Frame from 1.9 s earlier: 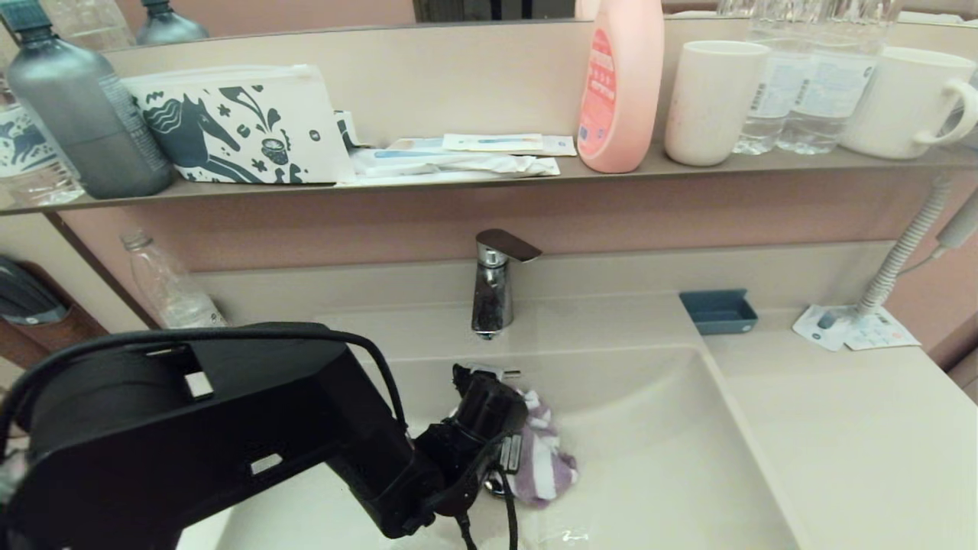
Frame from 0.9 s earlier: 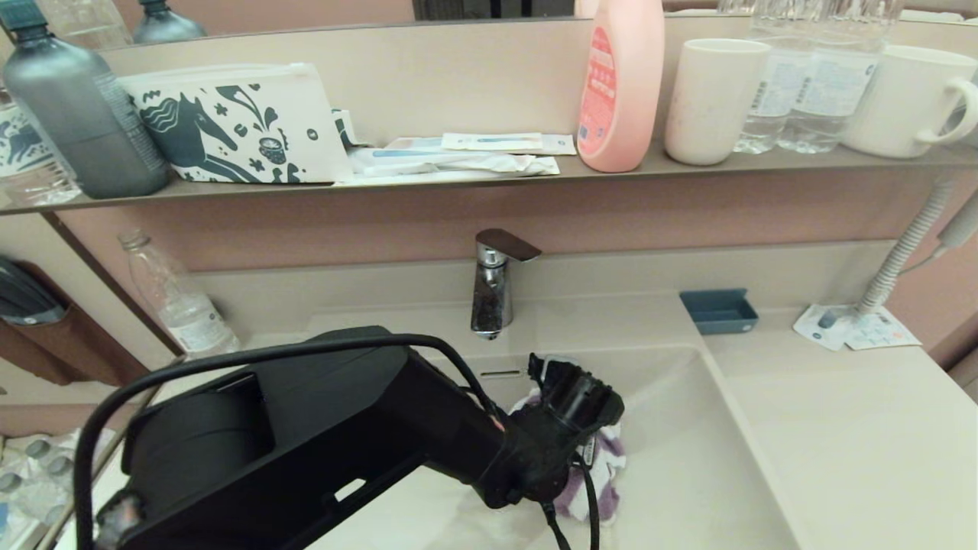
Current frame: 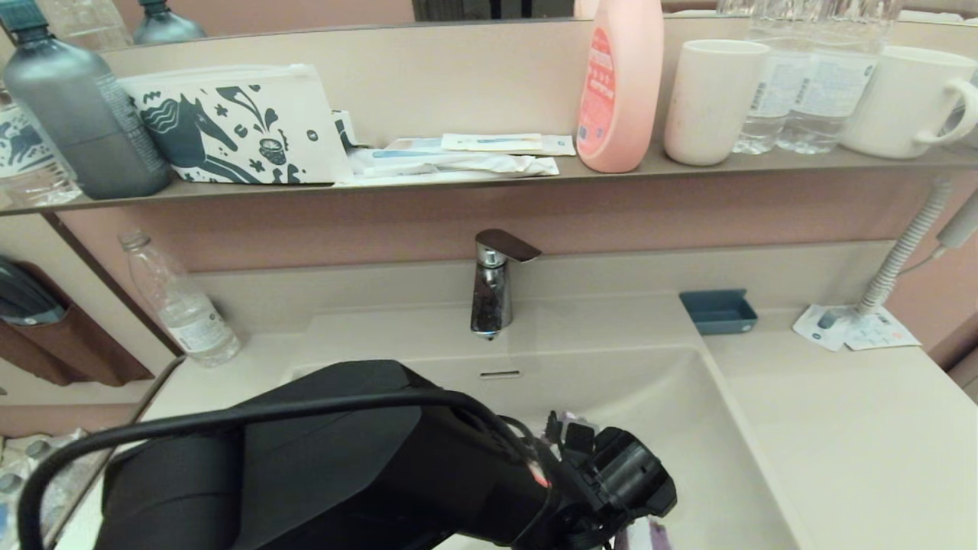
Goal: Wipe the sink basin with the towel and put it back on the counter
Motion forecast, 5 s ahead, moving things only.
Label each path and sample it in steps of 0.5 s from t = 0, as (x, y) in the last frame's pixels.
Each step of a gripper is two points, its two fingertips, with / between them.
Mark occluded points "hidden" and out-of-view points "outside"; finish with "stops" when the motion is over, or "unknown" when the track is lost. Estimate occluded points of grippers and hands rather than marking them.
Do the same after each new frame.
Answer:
purple and white striped towel: (607, 490) (554, 498) (501, 506) (468, 512) (494, 513) (538, 517) (575, 520) (582, 523) (574, 525) (547, 521) (520, 517)
robot's left gripper: (560, 519)/(565, 521) (488, 548)/outside (398, 531)/(403, 532) (343, 535)/(348, 535) (413, 534)/(418, 534) (492, 538)/(498, 538) (546, 511)/(551, 511) outside outside outside outside

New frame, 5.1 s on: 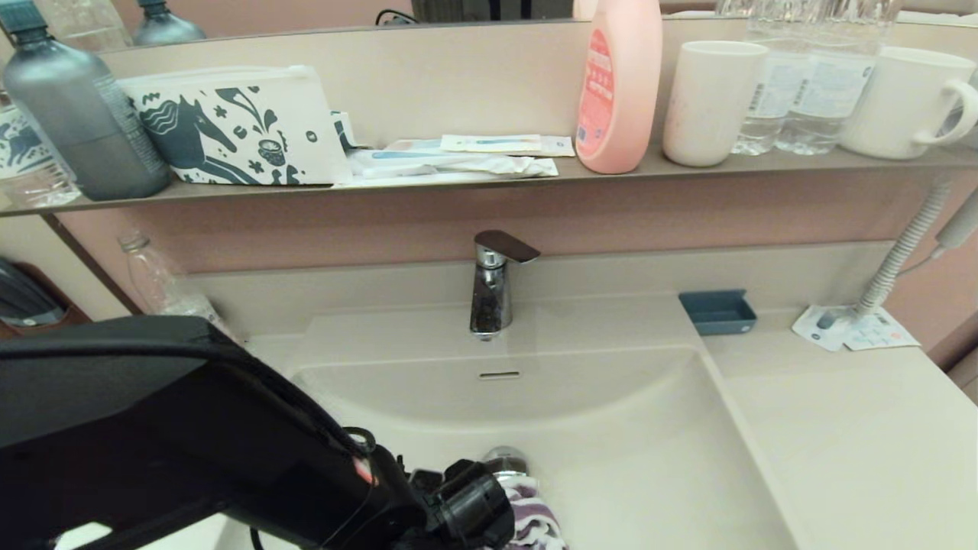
purple and white striped towel: (516, 516) (518, 530) (440, 535) (343, 519) (238, 505) (145, 479) (105, 449) (94, 441) (91, 474) (86, 521) (114, 512)
robot's left gripper: outside outside outside (199, 523)/(207, 526) (85, 511)/(94, 515) outside outside outside outside outside (67, 506)/(76, 508)

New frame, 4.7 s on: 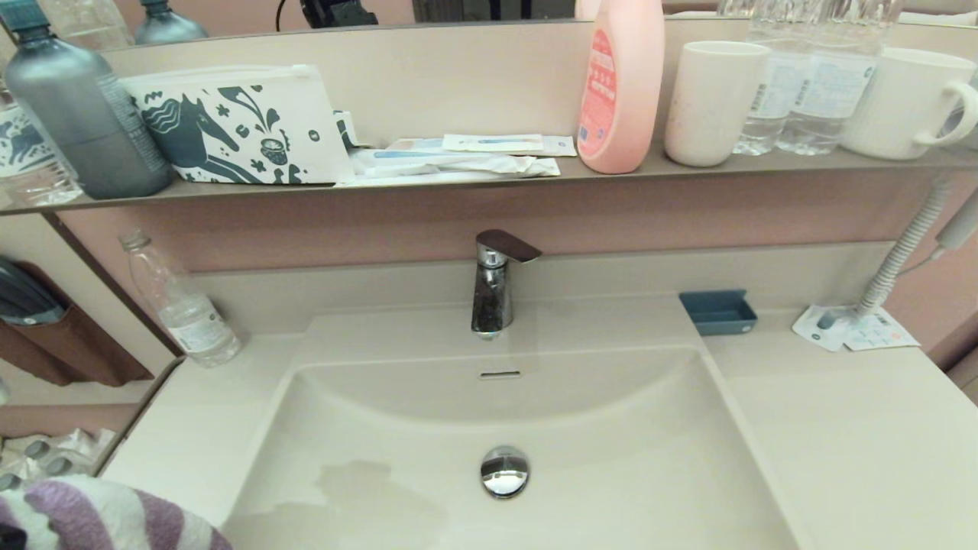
purple and white striped towel: (101, 519) (126, 506) (152, 492) (136, 472) (123, 471) (145, 482) (162, 487) (160, 492) (167, 495) (173, 485) (178, 469)
robot's left gripper: (25, 528)/(34, 531) (81, 480)/(89, 481) (90, 483)/(98, 484) (69, 424)/(77, 425) outside (128, 469)/(135, 469) (184, 470)/(190, 470) (148, 489)/(153, 489) (184, 502)/(189, 502) (228, 470)/(232, 469) (244, 417)/(247, 417)

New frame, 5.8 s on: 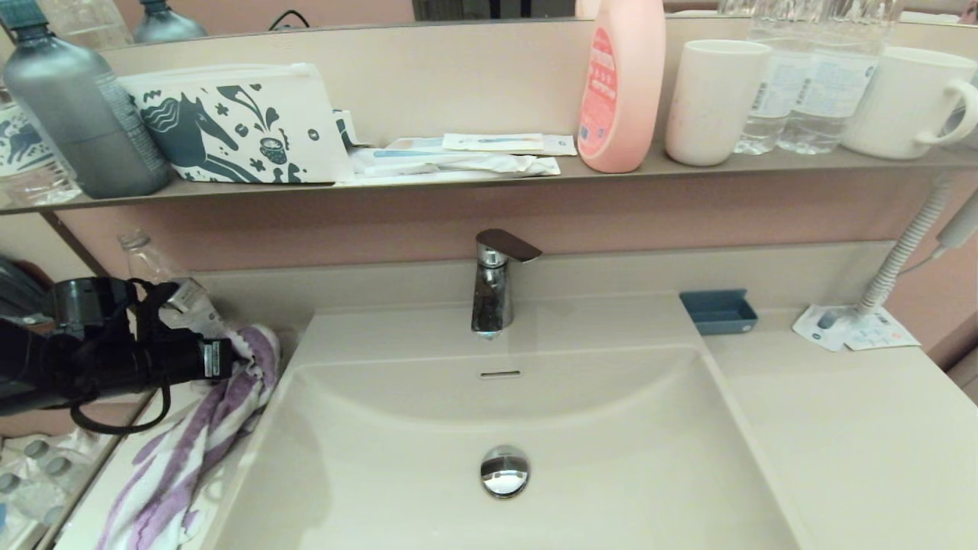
purple and white striped towel: (193, 440) (206, 424) (209, 425) (205, 435) (199, 443) (193, 453) (177, 480) (164, 503) (165, 515) (160, 491) (166, 462)
robot's left gripper: (254, 351)/(257, 352) (264, 316)/(268, 316) (270, 328)/(273, 328) (287, 345)/(290, 344) (297, 362)/(299, 362) (279, 409)/(282, 409) (252, 467)/(255, 468) (198, 536)/(201, 537) outside (214, 468)/(217, 470) (246, 407)/(249, 408)

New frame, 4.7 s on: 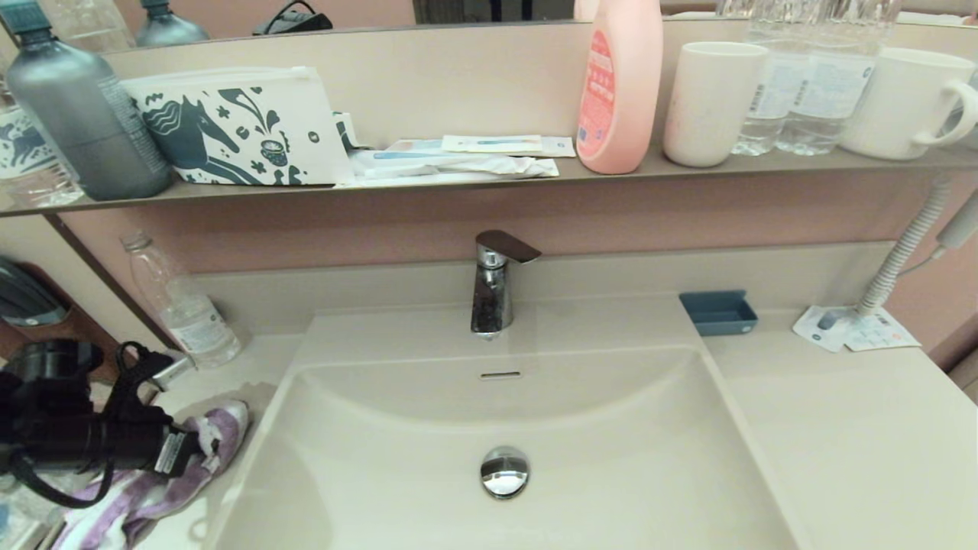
purple and white striped towel: (159, 478) (169, 454) (184, 441) (185, 441) (160, 461) (141, 488) (142, 503) (147, 503) (157, 498) (176, 476) (196, 447)
robot's left gripper: (223, 451)/(226, 452) (257, 387)/(260, 388) (272, 332)/(274, 332) (256, 369)/(259, 370) (205, 425)/(209, 425) (156, 499)/(161, 500) (122, 493)/(127, 494) (138, 502)/(143, 504) (202, 506)/(206, 506) (242, 433)/(245, 433) (258, 368)/(261, 368)

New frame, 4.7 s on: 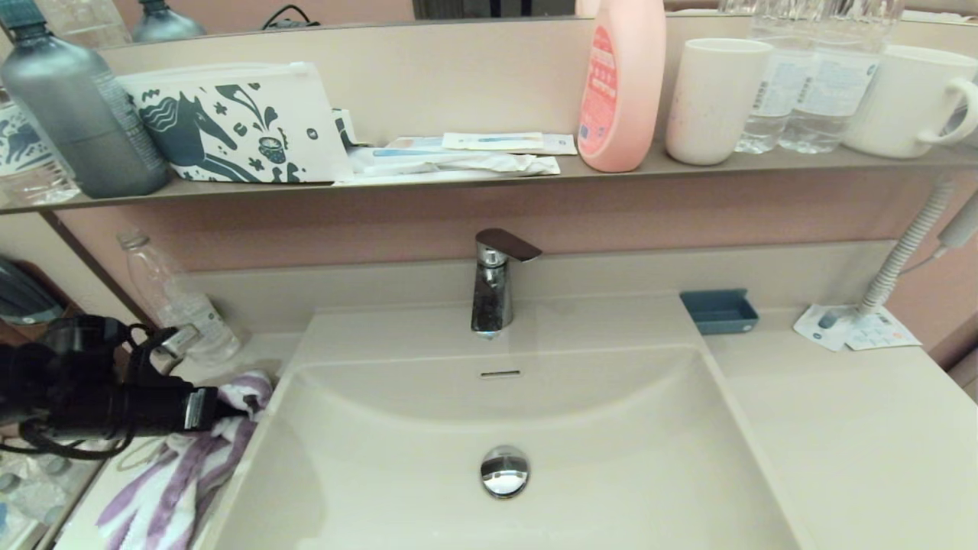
purple and white striped towel: (183, 466) (202, 437) (193, 429) (182, 423) (140, 463) (112, 501) (115, 515) (114, 517) (114, 521) (123, 529) (128, 530)
robot's left gripper: (249, 412)/(252, 412) (257, 347)/(260, 347) (226, 320)/(230, 320) (153, 353)/(158, 352) (23, 456)/(31, 456) outside outside outside outside outside outside

